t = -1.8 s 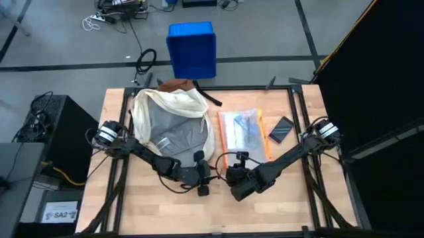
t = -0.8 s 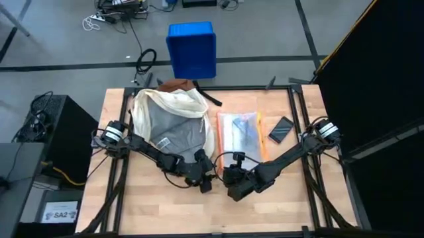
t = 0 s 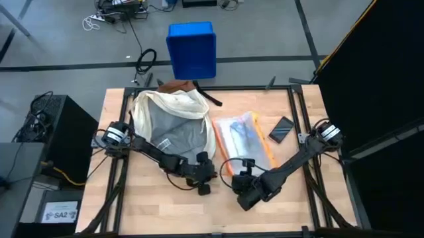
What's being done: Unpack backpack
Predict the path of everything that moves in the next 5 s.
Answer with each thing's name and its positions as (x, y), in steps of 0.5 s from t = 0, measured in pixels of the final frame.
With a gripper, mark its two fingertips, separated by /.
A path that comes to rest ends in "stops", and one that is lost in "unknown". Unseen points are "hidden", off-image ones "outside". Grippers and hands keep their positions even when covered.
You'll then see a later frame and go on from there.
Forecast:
right gripper: (234, 175)/(237, 173) (244, 192)/(252, 187) (236, 188)/(246, 183) (228, 188)/(239, 182) (225, 182)/(234, 176) (222, 173)/(227, 170) (222, 172)/(225, 170) stops

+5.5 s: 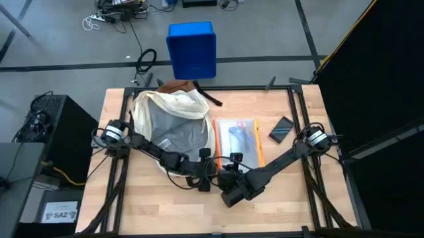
clear zipper pouch with orange trim: (238, 148) (238, 148) (243, 151) (241, 157) (241, 157) (241, 157) (241, 157) (240, 160) (239, 167) (235, 173) (240, 168)
small blue packet: (238, 138) (238, 138) (240, 140) (241, 145) (241, 145) (241, 145) (241, 145) (241, 149) (239, 156) (235, 163) (237, 160)
white rectangular packet: (228, 142) (228, 142) (231, 146) (231, 148) (231, 148) (231, 148) (231, 148) (231, 151) (229, 159) (225, 169) (231, 169)
left gripper: (219, 171)/(219, 173) (221, 171)/(221, 173) (215, 169)/(215, 172) (214, 165)/(214, 169) (217, 169)/(216, 174) (219, 174)/(218, 179) (219, 174)/(218, 179) (217, 172)/(216, 177) (211, 166)/(210, 171) (201, 155)/(200, 161) (201, 162)/(200, 168)
right gripper: (220, 171)/(223, 169) (220, 171)/(223, 169) (230, 177)/(233, 175) (242, 195)/(249, 190) (230, 196)/(239, 190) (218, 194)/(229, 187) (214, 184)/(221, 181) (219, 183)/(222, 181) (230, 188)/(233, 186) (244, 200)/(246, 197) (251, 194)/(253, 191)

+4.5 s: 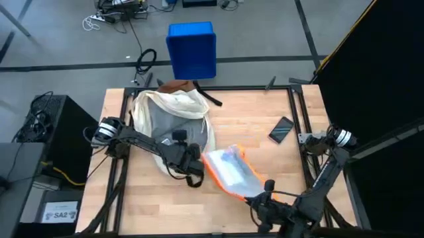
clear zipper pouch with orange trim: (235, 173) (240, 168) (245, 163) (248, 162) stops
small blue packet: (235, 163) (237, 160) (239, 158) (241, 158) (243, 158) stops
white rectangular packet: (225, 169) (231, 169) (237, 169) (241, 169) stops
left gripper: (201, 155)/(200, 161) (201, 162)/(200, 168) (202, 169)/(200, 174) (196, 166)/(195, 171) (185, 157)/(188, 162) (185, 164)/(189, 169) (187, 172)/(193, 178) (187, 165)/(190, 172) (210, 181)/(208, 192) (225, 174)/(222, 190) (224, 161)/(222, 177)
right gripper: (244, 200)/(246, 197) (251, 194)/(253, 191) (258, 188)/(260, 185) stops

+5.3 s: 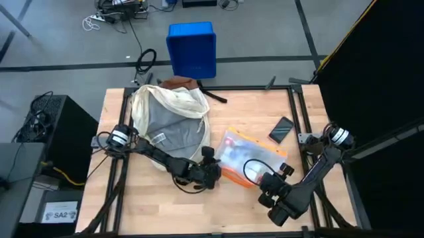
clear zipper pouch with orange trim: (250, 160) (245, 161) (242, 166) stops
small blue packet: (244, 153) (238, 158) (235, 165) (236, 166) (236, 166) (236, 166) (236, 168) (237, 171) (243, 195) (262, 224) (262, 225)
white rectangular packet: (242, 164) (238, 169) (237, 175) (238, 175) (238, 175) (238, 175) (239, 176) (240, 177) (246, 183) stops
left gripper: (221, 161)/(220, 172) (219, 176)/(218, 180) (224, 185)/(224, 188) (229, 181)/(229, 184) stops
right gripper: (258, 186)/(261, 183) (254, 180)/(257, 177) (248, 181)/(252, 178) (245, 187)/(251, 182) (238, 184)/(246, 177) (235, 178)/(243, 171) (236, 177)/(242, 170) (238, 180)/(242, 175) (245, 202)/(248, 195) (249, 183)/(250, 179) (251, 192)/(254, 186)

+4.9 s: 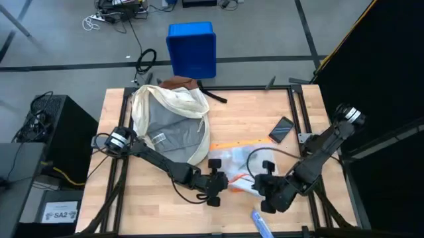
small blue packet: (262, 225) (263, 224) (280, 212) (290, 197) (294, 190) stops
white rectangular packet: (248, 184) (248, 184) (248, 184) (248, 184) (248, 184) (248, 184) (248, 184) (247, 184) (245, 182) (244, 178) (243, 169)
right gripper: (252, 188)/(254, 181) (250, 211)/(256, 207) (260, 194)/(266, 190) (258, 192)/(263, 185) (258, 197)/(262, 192) (262, 200)/(267, 195) (266, 201)/(272, 196) (263, 202)/(268, 197) (254, 200)/(259, 196) (247, 194)/(252, 191) (246, 188)/(251, 184)

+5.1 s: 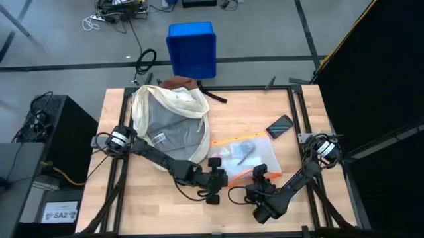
white rectangular packet: (243, 167) (243, 167) (243, 167) (243, 167) (243, 166) (242, 165) (242, 164) (243, 162) (244, 162) (243, 163) (245, 177)
left gripper: (229, 178)/(229, 181) (229, 178)/(229, 181) (229, 178)/(229, 181) (226, 171)/(224, 181) (223, 151)/(223, 159) (224, 149)/(223, 155) (225, 153)/(224, 158) (225, 155)/(223, 160) (225, 156)/(223, 161) stops
right gripper: (246, 187)/(250, 183) (239, 190)/(244, 186) (238, 186)/(242, 182) (239, 186)/(243, 182) (239, 186)/(243, 182) (236, 182)/(241, 178) (235, 179)/(240, 175) (230, 173)/(237, 166) (228, 173)/(237, 166) (227, 173)/(234, 166) (227, 187)/(232, 180)

